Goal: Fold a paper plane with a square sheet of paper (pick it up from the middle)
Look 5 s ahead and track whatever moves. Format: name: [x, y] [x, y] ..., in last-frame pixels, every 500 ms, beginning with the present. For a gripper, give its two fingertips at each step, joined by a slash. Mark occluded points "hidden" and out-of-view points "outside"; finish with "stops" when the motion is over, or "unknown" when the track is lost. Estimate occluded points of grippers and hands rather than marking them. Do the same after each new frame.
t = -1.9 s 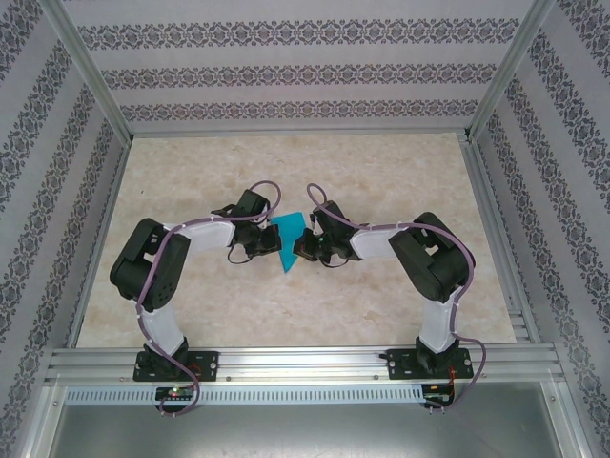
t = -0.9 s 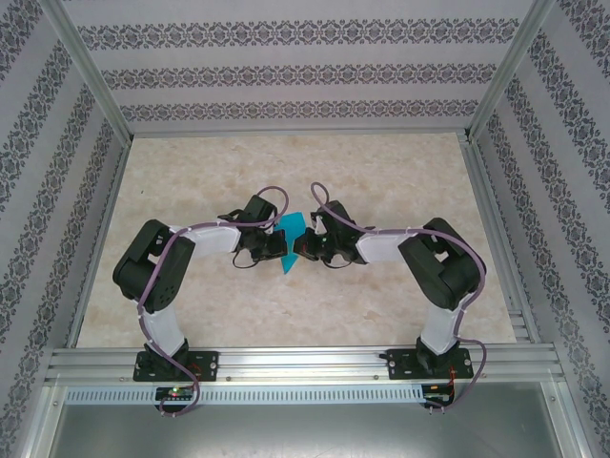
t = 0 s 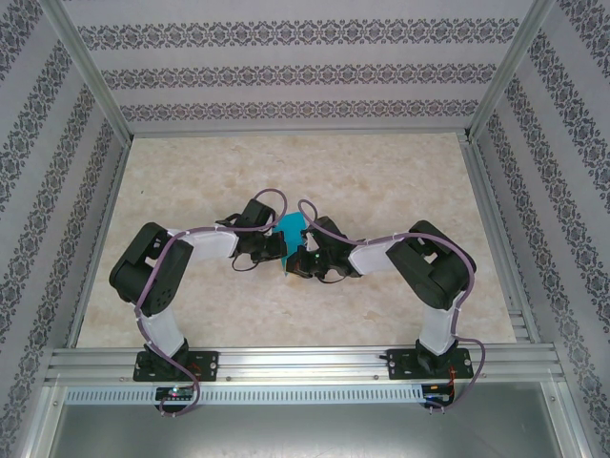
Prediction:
robot's left gripper: [283, 255]/[284, 254] [283, 254]/[284, 254] [283, 254]/[284, 254] [283, 264]/[283, 264] [284, 268]/[285, 268] [282, 269]/[282, 269] [279, 268]/[279, 268] [278, 268]/[278, 268] [278, 268]/[278, 268] [278, 268]/[279, 268] [280, 255]/[282, 255]
robot's right gripper: [285, 271]/[285, 271] [283, 276]/[284, 276] [293, 249]/[293, 249] [291, 256]/[291, 256] [289, 256]/[289, 257] [288, 254]/[289, 255] [289, 258]/[290, 258] [283, 256]/[283, 256] [287, 254]/[287, 254] [307, 231]/[307, 231] [300, 239]/[306, 242]

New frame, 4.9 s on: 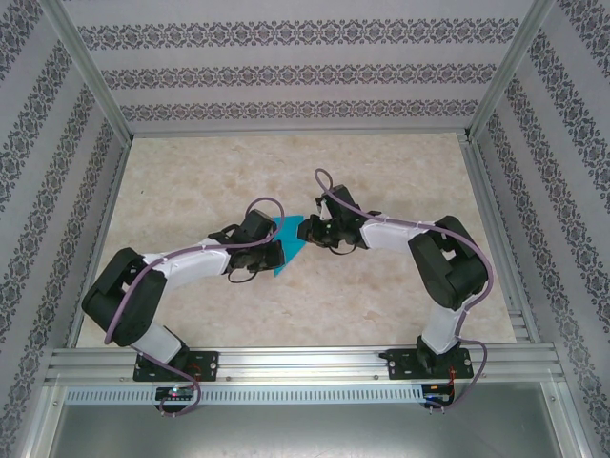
turquoise folded paper: [287, 240] [287, 240] [287, 240] [287, 240] [298, 225] [303, 233] [307, 241] [308, 244] [311, 248] [315, 252] [313, 254]
robot's left gripper: [279, 261]/[281, 261] [277, 257]/[278, 256] [275, 259]/[276, 259] [273, 258]/[275, 258] [268, 241]/[284, 240] [278, 230]/[297, 236] [286, 249]/[300, 260] [293, 250]/[302, 260] [296, 252]/[298, 255] [300, 258]/[301, 259] [300, 262]/[301, 262]
robot's right gripper: [298, 235]/[304, 238] [299, 242]/[307, 245] [296, 241]/[302, 244] [295, 242]/[297, 243] [309, 227]/[309, 227] [317, 227]/[317, 227] [314, 234]/[314, 234] [310, 238]/[310, 238] [311, 228]/[319, 238] [318, 235]/[329, 243] [312, 245]/[323, 252]

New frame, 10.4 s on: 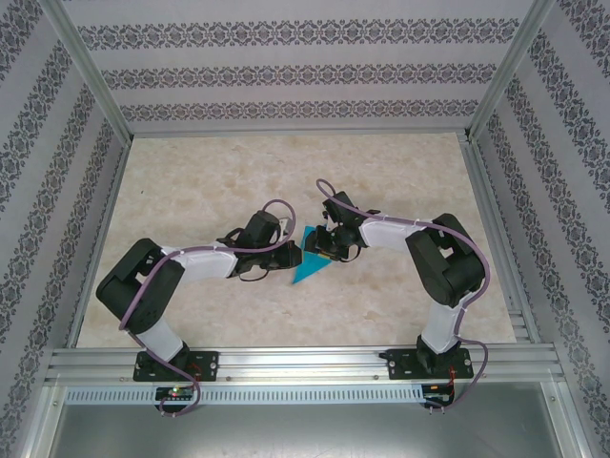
robot's left gripper: [300, 259]/[301, 258] [302, 263]/[303, 263] [299, 270]/[301, 270] [297, 275]/[300, 274] [300, 275]/[303, 275] [295, 279]/[298, 278] [298, 267]/[301, 266] stops

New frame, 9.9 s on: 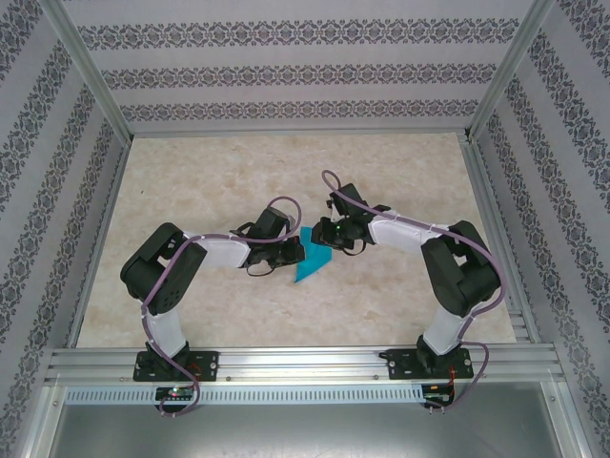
robot's left gripper: [302, 257]/[302, 257] [302, 257]/[302, 257] [303, 254]/[305, 253] [302, 258]/[303, 258] [302, 258]/[303, 258] [301, 258]/[302, 258] [301, 243]/[303, 242] [302, 254]/[303, 253] [301, 258]/[301, 258] stops
robot's right gripper: [313, 241]/[320, 243] [309, 251]/[310, 251] [309, 252]/[309, 252] [308, 252]/[308, 253] [309, 243]/[315, 245] [309, 244]/[312, 245] [308, 244]/[312, 246] [307, 244]/[311, 245] [305, 244]/[308, 245] [308, 234]/[311, 235] [320, 212]/[323, 213]

